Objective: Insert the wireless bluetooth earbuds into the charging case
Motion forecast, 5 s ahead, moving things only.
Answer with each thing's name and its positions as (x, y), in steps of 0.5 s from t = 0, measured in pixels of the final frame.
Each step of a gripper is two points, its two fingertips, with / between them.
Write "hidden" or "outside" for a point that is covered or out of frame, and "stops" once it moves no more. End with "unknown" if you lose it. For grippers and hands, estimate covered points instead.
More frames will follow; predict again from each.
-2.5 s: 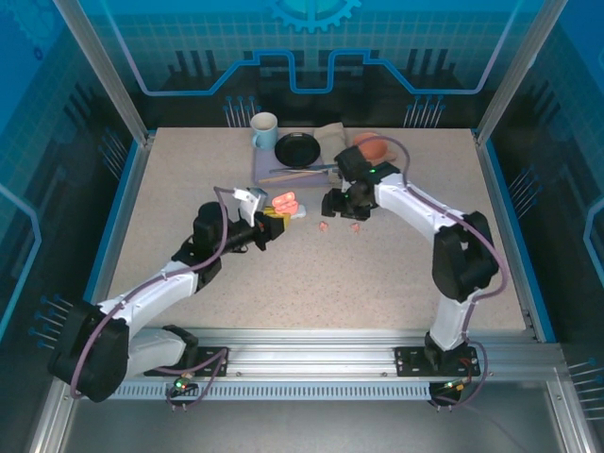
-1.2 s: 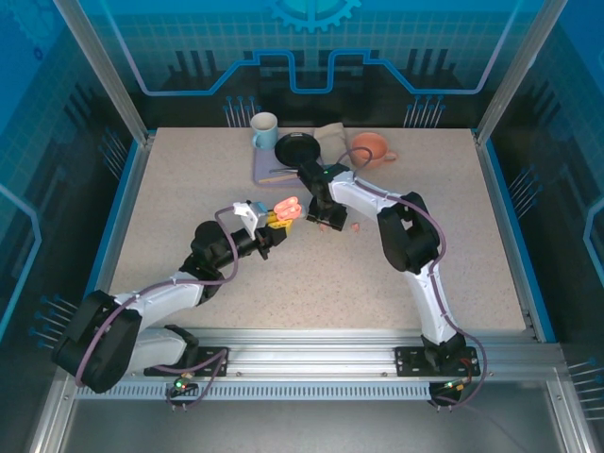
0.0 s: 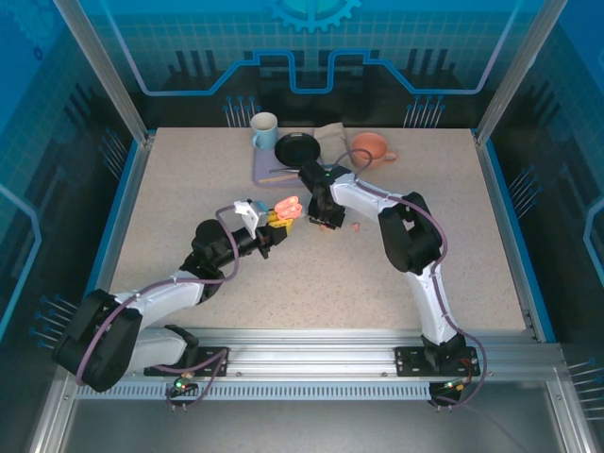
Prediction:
pink charging case: (288, 209) (290, 209) (296, 203) (300, 193) (299, 189) stops
pink earbud: (323, 226) (326, 211) hidden hidden hidden hidden hidden hidden hidden (295, 191) (295, 193)
robot's left gripper: (288, 216)/(291, 219) (289, 217)/(292, 220) (296, 210)/(298, 214) (301, 199)/(304, 203) (302, 195)/(304, 199) stops
robot's right gripper: (321, 223)/(328, 226) (330, 203)/(337, 206) (334, 166)/(341, 168) (309, 175)/(315, 174) (301, 176)/(306, 175) (296, 181)/(300, 180) (295, 182)/(299, 181) (297, 180)/(301, 179) (297, 183)/(304, 181) (299, 184)/(310, 181) (300, 164)/(317, 166)

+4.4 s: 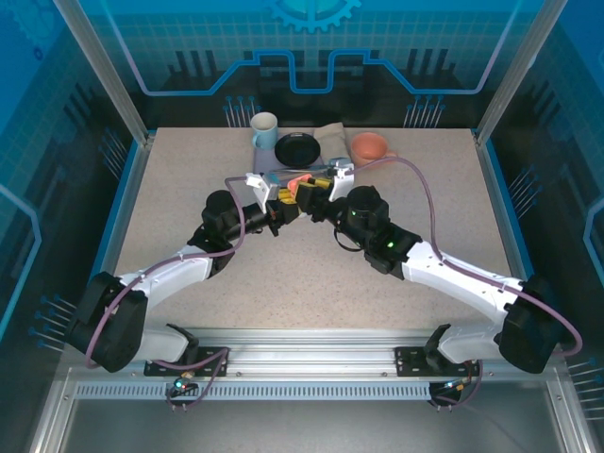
robot's right gripper: (299, 184)/(310, 181) (302, 167)/(320, 168) (291, 174)/(307, 177) (286, 180)/(302, 183) (290, 184)/(307, 187) (302, 177)/(321, 180) (352, 202)/(372, 205) (347, 218)/(364, 216) (349, 228)/(364, 226) (350, 226)/(362, 225) (351, 226)/(359, 226)

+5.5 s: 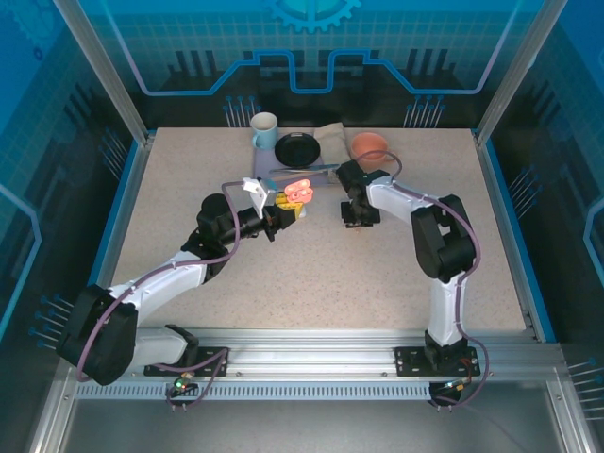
pink earbud: (356, 227) hidden hidden hidden hidden (309, 186) stops
robot's right gripper: (353, 225)/(361, 224) (357, 186)/(365, 186) (330, 160)/(338, 158) (312, 172)/(319, 168) (310, 175)/(317, 171) (311, 179)/(317, 176) (311, 179)/(316, 176) (312, 181)/(316, 178) (313, 184)/(318, 181) (311, 186)/(315, 183) (319, 175)/(323, 173)

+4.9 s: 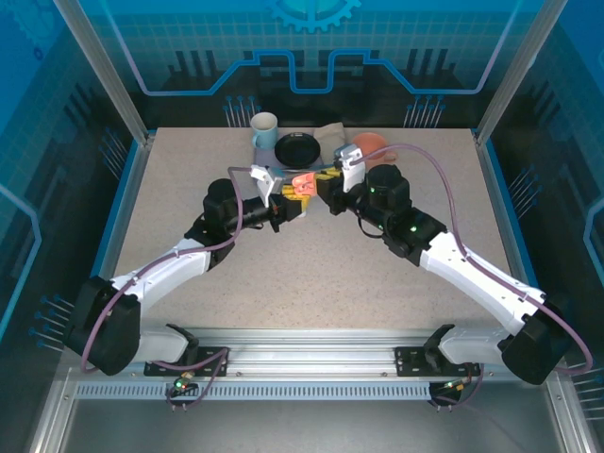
pink charging case: (305, 185) (305, 183) (306, 181) (307, 182) (315, 186) (323, 190) (328, 194) (333, 206) (338, 218) stops
pink earbud: (300, 189) (300, 187) (301, 186) (303, 187) (310, 189) (317, 191) hidden hidden hidden hidden hidden
pink earbud: (311, 186) (311, 184) (311, 183) (313, 184) (320, 187) (327, 191) hidden hidden hidden hidden hidden
robot's left gripper: (305, 193)/(308, 197) (306, 192)/(308, 195) (306, 190)/(308, 194) (307, 189)/(309, 193) (315, 197)/(317, 201) (321, 197)/(323, 200) (329, 196)/(331, 198) (341, 223)/(344, 222) (333, 232)/(345, 226) (311, 234)/(338, 225) (246, 180)/(280, 188)
robot's right gripper: (318, 177)/(322, 174) (317, 177)/(321, 175) (315, 181)/(320, 178) (326, 166)/(347, 159) (311, 164)/(327, 164) (311, 173)/(321, 174) (347, 179)/(362, 184) (369, 195)/(386, 204) (372, 196)/(390, 206) (384, 197)/(413, 214) (414, 205)/(449, 213)

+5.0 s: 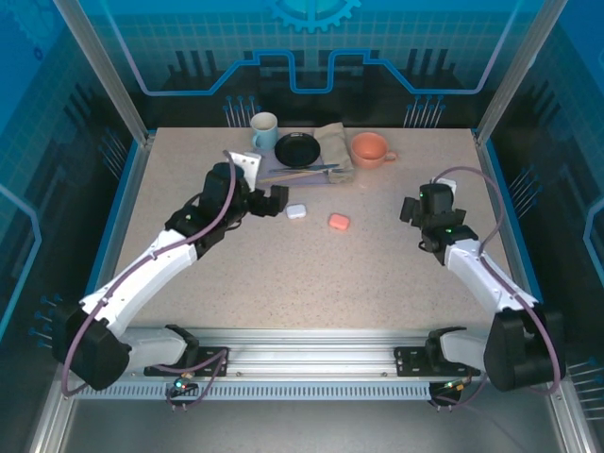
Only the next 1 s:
robot's left gripper: (248, 180)/(282, 188) (195, 219)/(227, 220) (200, 215)/(230, 215)
robot's right gripper: (414, 205)/(449, 213) (397, 217)/(430, 216) (390, 213)/(421, 209)

